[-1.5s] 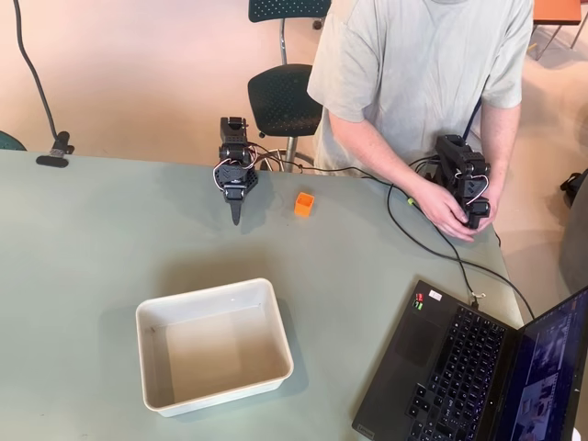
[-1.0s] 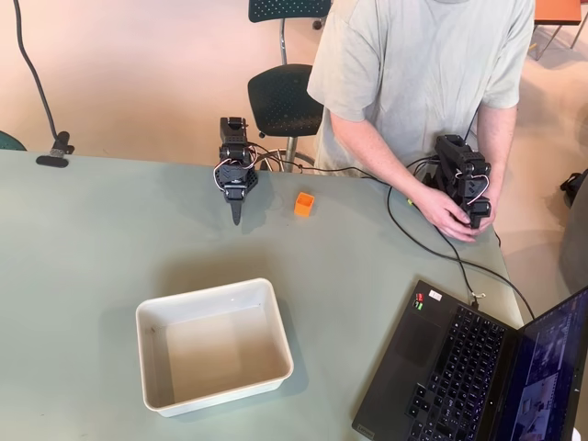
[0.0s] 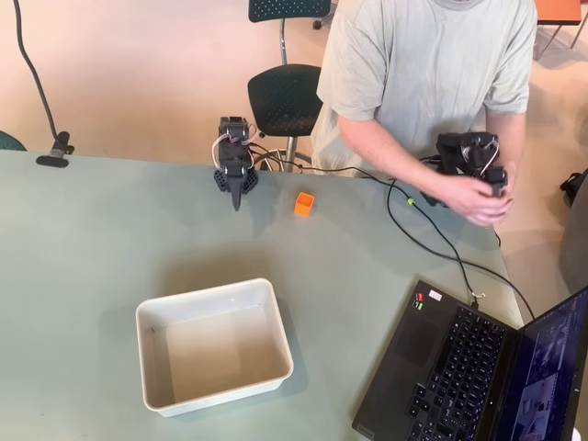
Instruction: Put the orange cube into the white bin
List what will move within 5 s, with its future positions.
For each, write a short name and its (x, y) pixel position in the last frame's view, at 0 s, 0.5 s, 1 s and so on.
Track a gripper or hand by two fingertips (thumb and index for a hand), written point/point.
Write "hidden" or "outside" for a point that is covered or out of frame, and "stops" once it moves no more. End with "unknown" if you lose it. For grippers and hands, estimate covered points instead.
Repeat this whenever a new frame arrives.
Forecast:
black robot gripper: (236, 211)/(236, 209) (267, 194)/(265, 193) (297, 177)/(294, 177) (299, 185)/(294, 185) (310, 190)/(298, 188) (315, 196)/(296, 191) (317, 204)/(293, 195) (320, 209)/(292, 198) (316, 213)/(289, 200) (312, 212)/(292, 201) (315, 210)/(297, 200)
hand on the left: (492, 191)/(513, 200) (520, 184)/(533, 192) (547, 176)/(554, 183) (543, 189)/(547, 193) (547, 189)/(554, 192) (546, 194)/(553, 197) (543, 201)/(550, 205) (539, 205)/(547, 209) (535, 209)/(541, 214) (536, 208)/(541, 213) (543, 208)/(549, 213)
hand on the right: (501, 191)/(492, 209) (510, 185)/(497, 194) (519, 179)/(502, 178) (514, 191)/(495, 184) (513, 190)/(494, 184) (511, 193)/(493, 187) (508, 198)/(491, 191) (505, 201)/(490, 194) (503, 204)/(488, 195) (506, 203)/(491, 196) (513, 204)/(498, 197)

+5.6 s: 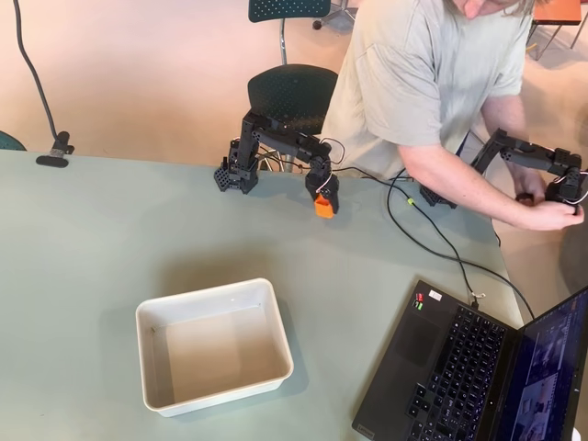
orange cube: (324, 206) (300, 223) (232, 233) (218, 254) (215, 270) (210, 304) (203, 360) stops
black robot gripper: (335, 213)/(317, 204) (306, 233)/(297, 225) (231, 246)/(232, 237) (216, 263)/(218, 256) (212, 278)/(215, 272) (209, 293)/(214, 288) (208, 296)/(217, 298) (206, 296)/(215, 298) (207, 288)/(214, 289) (209, 278)/(212, 278) (217, 242)/(219, 240)
hand on the left: (573, 209)/(582, 212) (563, 221)/(582, 225) (522, 236)/(539, 244) (529, 251)/(547, 259) (532, 267)/(550, 274) (527, 279)/(545, 287) (527, 282)/(543, 291) (527, 278)/(542, 287) (522, 270)/(540, 278) (517, 261)/(537, 267) (512, 217)/(532, 227)
hand on the right: (537, 202)/(522, 199) (544, 213)/(531, 213) (527, 234)/(514, 249) (530, 250)/(513, 269) (529, 270)/(509, 291) (525, 281)/(505, 303) (524, 284)/(504, 304) (524, 282)/(504, 302) (523, 275)/(503, 294) (522, 266)/(503, 286) (516, 222)/(502, 244)

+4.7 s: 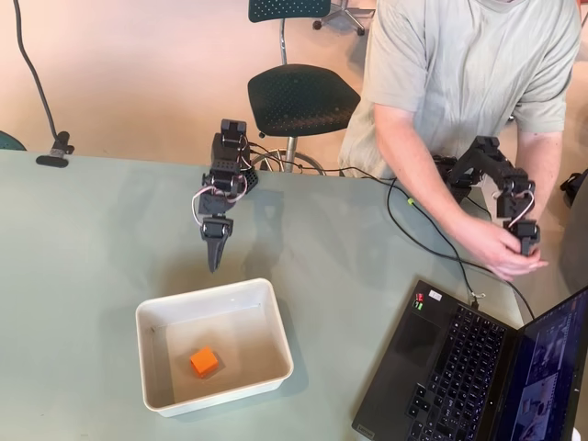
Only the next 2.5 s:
black robot gripper: (211, 272)/(214, 270) (221, 222)/(222, 220) (236, 221)/(237, 218) (238, 224)/(239, 221) stops
hand on the left: (520, 248)/(539, 256) (507, 197)/(526, 208) (490, 210)/(507, 218) (481, 217)/(496, 226) (478, 221)/(490, 230) (476, 223)/(491, 233)
hand on the right: (524, 255)/(505, 276) (511, 200)/(500, 223) (496, 206)/(484, 229) (490, 211)/(481, 229) (487, 214)/(479, 230) (486, 216)/(479, 232)

